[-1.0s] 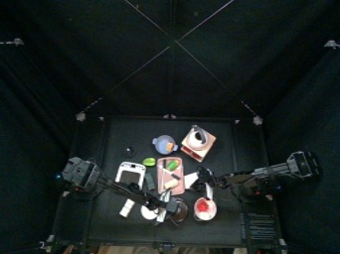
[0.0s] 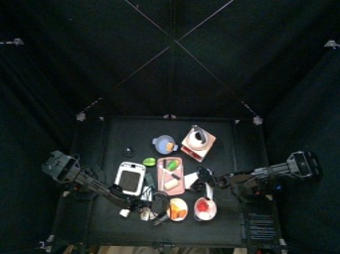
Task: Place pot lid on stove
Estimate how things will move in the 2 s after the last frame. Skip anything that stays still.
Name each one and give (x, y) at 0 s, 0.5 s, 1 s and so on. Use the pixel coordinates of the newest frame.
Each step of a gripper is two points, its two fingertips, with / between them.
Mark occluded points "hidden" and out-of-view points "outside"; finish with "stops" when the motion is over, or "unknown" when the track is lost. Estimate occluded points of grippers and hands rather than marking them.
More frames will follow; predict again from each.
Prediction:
glass pot lid: (160, 203) (149, 190) (140, 182) (136, 181) (133, 179)
left gripper: (160, 201)/(158, 206) (147, 188)/(148, 193) (139, 179)/(141, 185) (135, 178)/(137, 183) (131, 177)/(134, 182)

